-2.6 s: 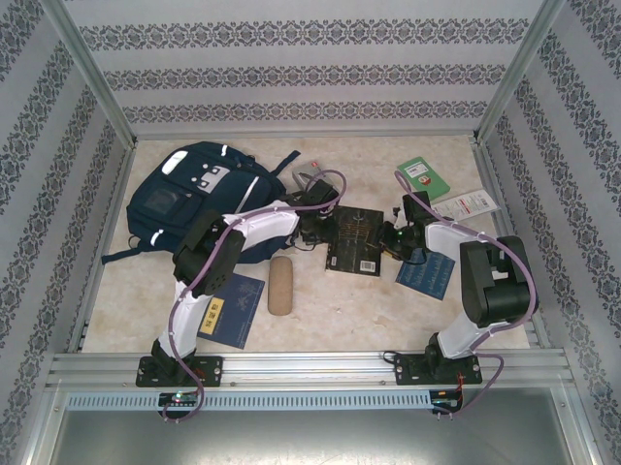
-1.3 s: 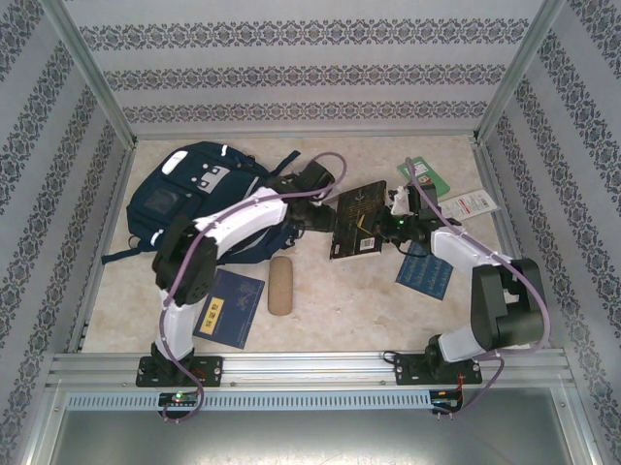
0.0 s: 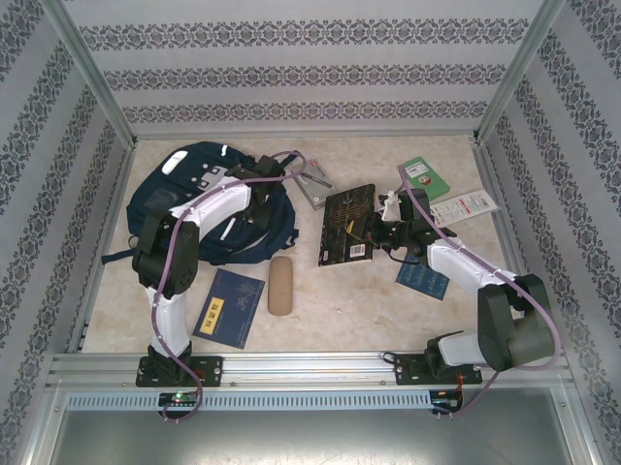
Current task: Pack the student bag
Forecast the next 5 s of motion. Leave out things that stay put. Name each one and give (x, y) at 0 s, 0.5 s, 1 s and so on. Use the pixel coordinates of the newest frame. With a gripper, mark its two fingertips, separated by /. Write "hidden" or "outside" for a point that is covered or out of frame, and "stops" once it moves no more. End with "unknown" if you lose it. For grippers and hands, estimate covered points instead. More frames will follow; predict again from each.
navy backpack: (211, 202) (210, 202) (217, 202) (222, 200) (224, 198) stops
black book with gold print: (347, 225) (345, 224) (311, 204) (272, 193) (244, 194) hidden hidden hidden hidden hidden hidden
robot's left gripper: (242, 215)/(257, 221) (249, 221)/(251, 222) (246, 195)/(247, 195) (235, 174)/(236, 174) (237, 172)/(238, 172) (239, 174)/(240, 174) (241, 178)/(243, 178) (246, 181)/(247, 181) stops
robot's right gripper: (348, 230)/(351, 232) (347, 230)/(349, 232) (327, 218)/(329, 221) (274, 193)/(275, 195) (239, 189)/(240, 192) (227, 179)/(239, 195) (265, 186)/(283, 205) (279, 197)/(285, 202) (272, 190)/(278, 194) (257, 181)/(264, 186) (259, 188)/(267, 193)

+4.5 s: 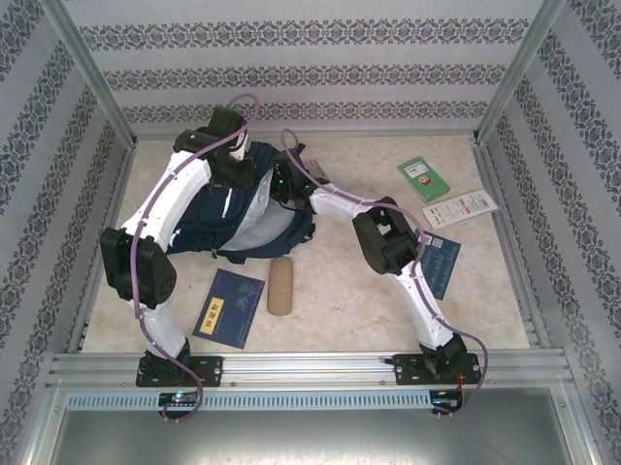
navy book with yellow label: (230, 308) (230, 308) (230, 308) (230, 308) (230, 308) (230, 308) (230, 308) (230, 308) (249, 292) (253, 289) (264, 284)
tan glasses case: (280, 286) (280, 288) (280, 288) (280, 288) (280, 288) (280, 288) (280, 288) (280, 288) (289, 285) (290, 286) (318, 283)
robot's left gripper: (246, 182)/(247, 182) (245, 184)/(246, 184) (246, 184)/(247, 184) (245, 184)/(246, 184) (242, 182)/(243, 182) (238, 182)/(254, 180) (206, 246)/(226, 241) (202, 317)/(219, 307) (224, 304)/(233, 294) (227, 300)/(237, 289) (240, 299)/(249, 289)
robot's right gripper: (257, 181)/(263, 186) (259, 188)/(267, 193) (255, 190)/(263, 196) (246, 186)/(257, 194) (266, 185)/(288, 200) (285, 200)/(310, 212) (287, 243)/(301, 243) (283, 257)/(293, 255) (276, 260)/(286, 259) (262, 280)/(271, 279) (291, 276)/(302, 274)

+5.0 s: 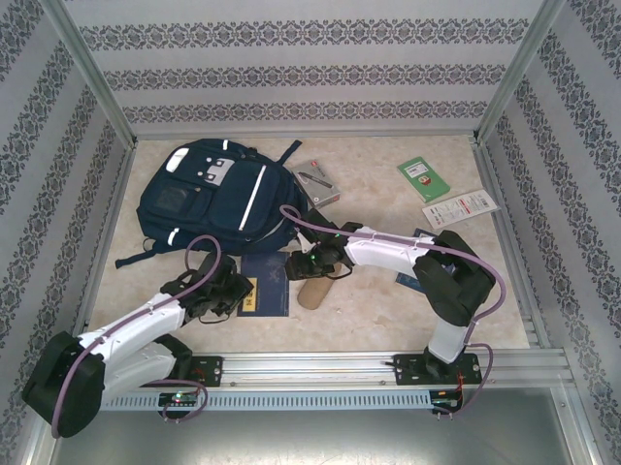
navy book with yellow label: (264, 284) (264, 284) (265, 284) (266, 282) (267, 281) (265, 280) (290, 258) (322, 231) (320, 216) (308, 203) (296, 190)
robot's left gripper: (240, 299)/(249, 289) (232, 298)/(244, 290) (238, 299)/(247, 295) (241, 295)/(251, 291) (244, 298)/(251, 295) (245, 297)/(251, 294) (243, 274)/(255, 271) (259, 216)/(272, 217) (263, 205)/(274, 209) (265, 203)/(266, 203) (248, 164)/(249, 164)
robot's right gripper: (291, 276)/(302, 274) (283, 282)/(297, 282) (275, 284)/(289, 284) (281, 286)/(296, 286) (280, 286)/(292, 286) (275, 283)/(279, 284) (296, 268)/(297, 269) (335, 238)/(336, 239) (343, 237)/(345, 238) (335, 234)/(336, 235) (310, 204)/(311, 206)

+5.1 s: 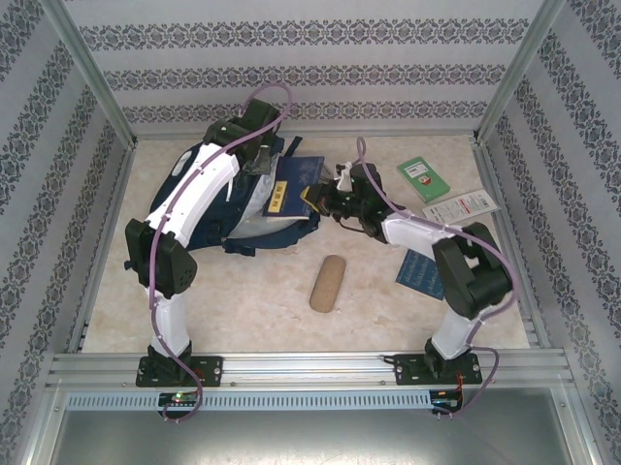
robot's left gripper: (248, 164)/(250, 164) (250, 163)/(251, 163) (249, 163)/(250, 163) (247, 166)/(248, 166) (248, 173)/(249, 173) (249, 173)/(250, 173) (248, 172)/(249, 172) (248, 175)/(249, 175) (248, 184)/(264, 181) (302, 204)/(319, 202) (330, 229)/(346, 229)
robot's right gripper: (303, 196)/(304, 197) (257, 188)/(258, 189) (234, 185)/(243, 197) (248, 193)/(262, 207) (261, 198)/(270, 204) (266, 201)/(272, 204) (249, 193)/(253, 195) (274, 207)/(280, 210) (367, 227)/(377, 233) (434, 262)/(446, 275) (434, 260)/(448, 276)

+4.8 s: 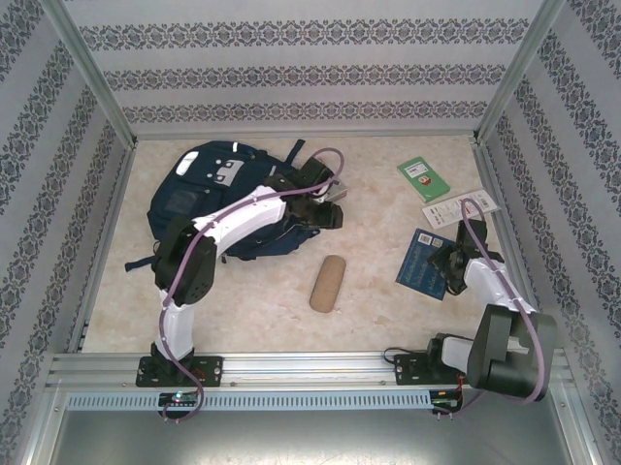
blue book with white barcodes: (428, 264) (411, 255) (393, 246) (381, 241) (377, 241) (380, 241) (385, 238) (376, 213) (374, 199) (374, 195) (373, 201)
robot's left gripper: (320, 224)/(337, 224) (340, 232)/(355, 232) (345, 234)/(359, 233) (351, 230)/(364, 231) (353, 233)/(363, 234) (361, 235)/(369, 233) (371, 238)/(374, 237) (364, 214)/(366, 213) (364, 197)/(365, 196) (359, 197)/(360, 195) (297, 191)/(309, 186)
robot's right gripper: (436, 262)/(451, 279) (413, 257)/(428, 270) (399, 256)/(412, 263) (381, 253)/(394, 257) (381, 254)/(395, 258) (387, 254)/(400, 259) (390, 245)/(405, 252) (396, 219)/(418, 238) (384, 194)/(391, 213) (385, 197)/(385, 198) (385, 204)/(386, 205)

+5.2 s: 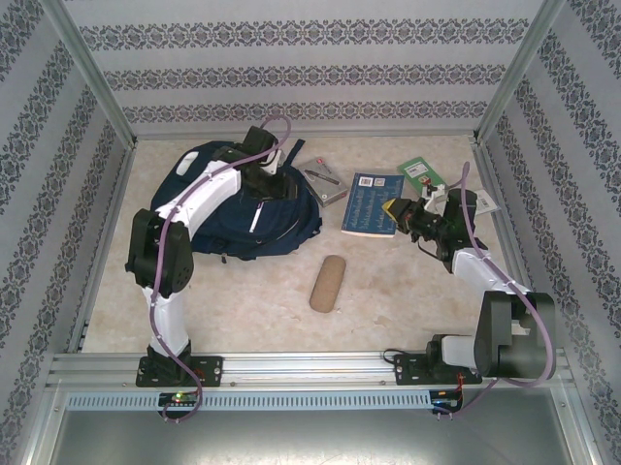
blue book with white barcodes: (373, 204) (371, 205) (349, 214) (303, 199) (258, 188) (251, 189) (253, 190) (254, 192) (255, 192) hidden hidden
robot's left gripper: (276, 197)/(291, 196) (268, 205)/(285, 209) (274, 201)/(275, 201) (246, 169)/(247, 169) (249, 169)/(250, 169) (248, 171)/(249, 171) (249, 173)/(250, 173) (249, 175)/(250, 175) (250, 176)/(251, 176) (253, 177)/(253, 177) (253, 179)/(254, 179)
robot's right gripper: (384, 207)/(384, 208) (382, 208)/(382, 209) (360, 215)/(361, 217) (317, 197)/(317, 199) (265, 193)/(266, 195) (264, 192)/(276, 202) (257, 191)/(270, 199) (259, 194)/(274, 201) (268, 200)/(285, 207) (256, 195)/(272, 200) (245, 195)/(261, 200)

